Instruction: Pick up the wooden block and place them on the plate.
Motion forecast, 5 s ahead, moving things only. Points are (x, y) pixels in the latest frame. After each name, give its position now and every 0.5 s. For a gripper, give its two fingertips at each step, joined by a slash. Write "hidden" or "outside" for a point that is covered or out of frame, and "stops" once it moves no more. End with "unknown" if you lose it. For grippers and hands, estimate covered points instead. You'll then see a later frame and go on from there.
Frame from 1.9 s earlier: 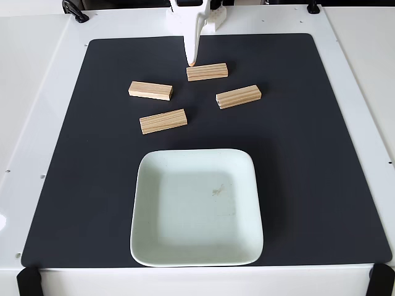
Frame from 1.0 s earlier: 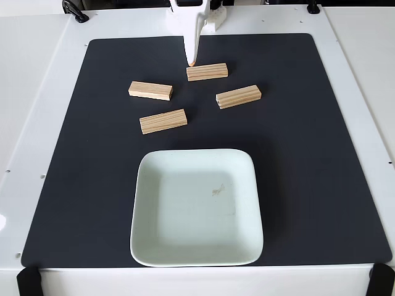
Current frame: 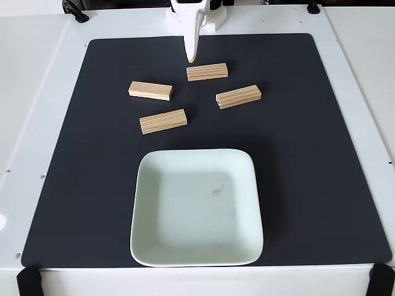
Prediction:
gripper: (191, 62)/(191, 62) (195, 31)/(195, 31) (197, 25)/(197, 25) (196, 51)/(196, 51) (197, 67)/(197, 67) (196, 69)/(202, 81) (193, 52)/(200, 67) (193, 58)/(200, 72) (194, 59)/(201, 74) (194, 65)/(202, 80) (197, 70)/(205, 84)

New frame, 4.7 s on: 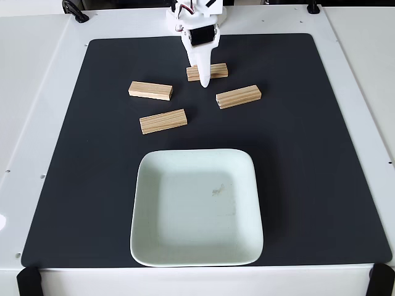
wooden block: (207, 72) (208, 72) (208, 72) (208, 64) (199, 41) (190, 52) (189, 109) (190, 143) (191, 153) (190, 162) (188, 164)
gripper: (195, 70)/(203, 84) (197, 70)/(205, 84) (197, 73)/(201, 80) (197, 72)/(200, 76) (190, 48)/(190, 47) (178, 56)/(176, 50) (178, 123)/(176, 126) (182, 151)/(180, 157) (183, 157)/(182, 164) (181, 163)/(180, 170) (179, 163)/(178, 170)

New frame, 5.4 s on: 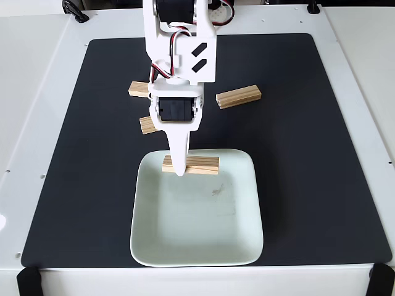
wooden block: (190, 165) (189, 168) (187, 168) (188, 168) (189, 168) (189, 168) (189, 170) (189, 181) stops
gripper: (183, 164)/(181, 171) (182, 166)/(180, 173) (180, 167)/(178, 174) (180, 167)/(178, 174) (182, 165)/(180, 173) (182, 165)/(180, 174) (182, 165)/(180, 176) (182, 166)/(179, 178) (179, 163)/(179, 163) (184, 113)/(184, 113) (178, 67)/(178, 67)

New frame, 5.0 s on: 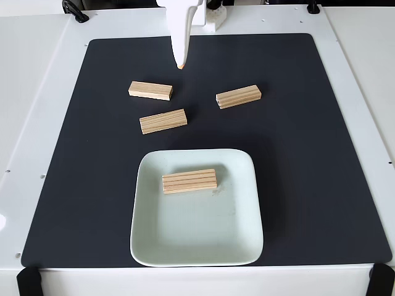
gripper: (178, 67)/(178, 67) (164, 56)/(164, 56) (160, 55)/(160, 55) (152, 64)/(152, 64) (216, 77)/(216, 77) (226, 78)/(226, 78) (224, 81)/(230, 91) (232, 80)/(246, 100) (235, 90)/(250, 110) (230, 83)/(244, 105) (230, 88)/(241, 105)

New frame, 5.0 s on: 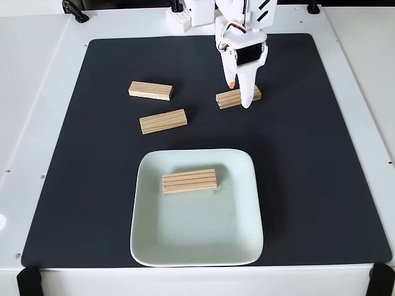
wooden block: (238, 97) (239, 97) (239, 97) (239, 99) (242, 78) (232, 88) (215, 119) (197, 149) (190, 165) (190, 172) (189, 178)
gripper: (230, 88)/(241, 105) (226, 90)/(236, 108) (226, 95)/(236, 110) (230, 99)/(235, 105) (239, 72)/(242, 75) (202, 107)/(200, 113) (181, 146)/(178, 152) (183, 158)/(183, 165) (187, 159)/(188, 166) (188, 166)/(188, 173) (183, 177)/(182, 184)

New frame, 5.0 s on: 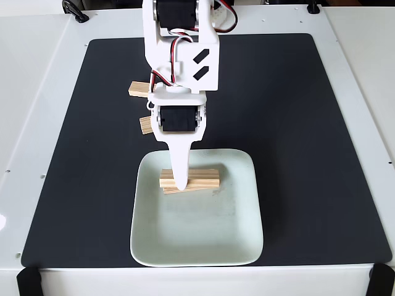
wooden block: (189, 178) (189, 179) (193, 203) stops
gripper: (183, 177)/(182, 184) (183, 177)/(182, 184) (183, 178)/(180, 197) (184, 176)/(184, 177) (188, 152)/(188, 152) (182, 92)/(182, 92) (140, 96)/(140, 96) (144, 115)/(144, 115) (154, 112)/(154, 112) (155, 109)/(156, 110) (156, 106)/(163, 123)

